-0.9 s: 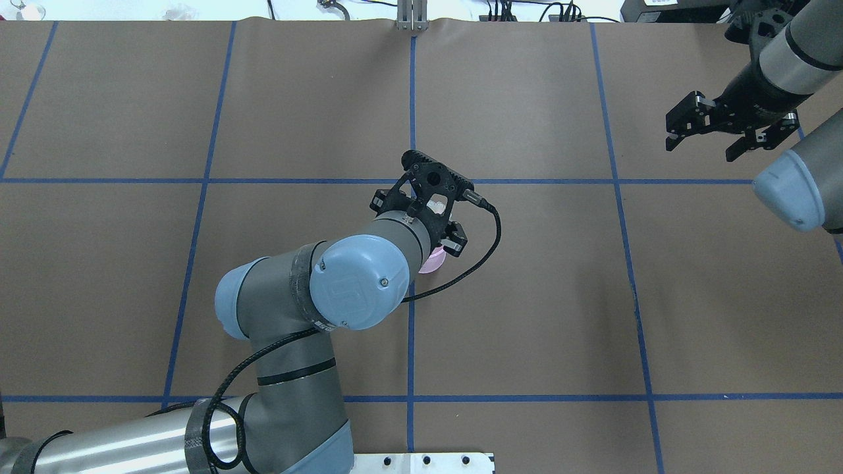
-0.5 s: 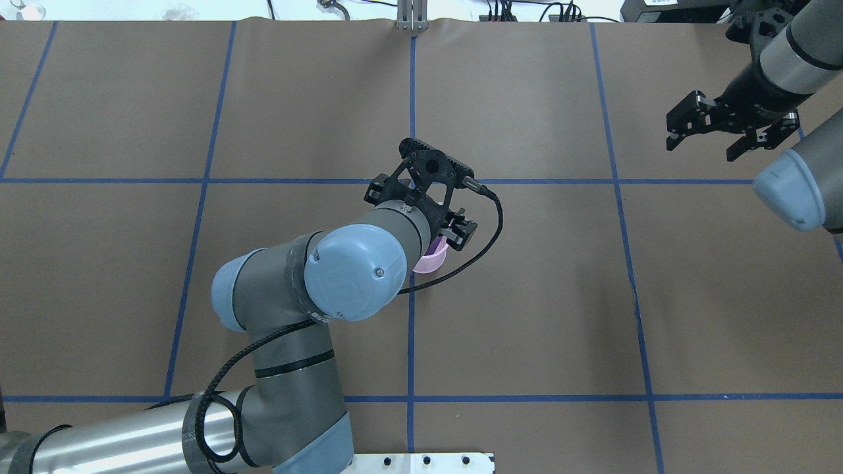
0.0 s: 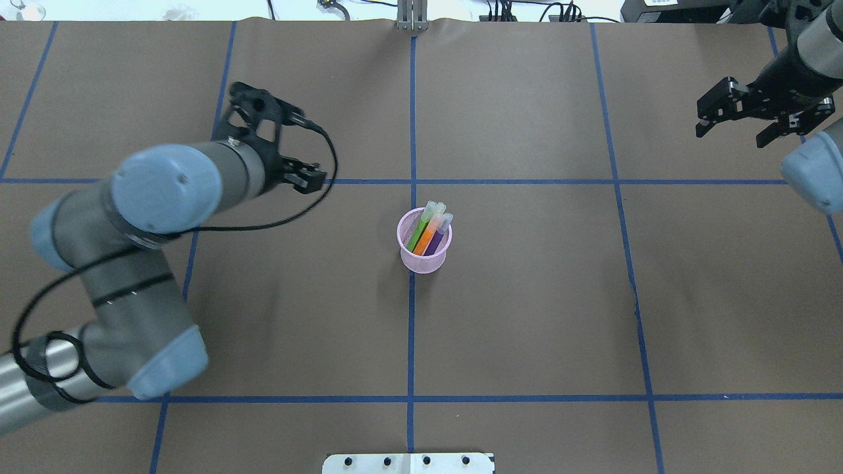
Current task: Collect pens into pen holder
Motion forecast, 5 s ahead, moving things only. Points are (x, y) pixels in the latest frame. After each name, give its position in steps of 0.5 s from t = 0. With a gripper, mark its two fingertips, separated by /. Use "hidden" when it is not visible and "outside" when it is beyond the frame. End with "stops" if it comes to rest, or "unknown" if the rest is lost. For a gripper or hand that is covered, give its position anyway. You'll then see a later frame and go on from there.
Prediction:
robot's left gripper: (264, 145)/(313, 166) (64, 124)/(117, 136) outside outside outside outside outside outside outside outside outside
robot's right gripper: (699, 134)/(755, 143) (767, 121)/(825, 125) (842, 130)/outside outside outside outside outside outside outside stops

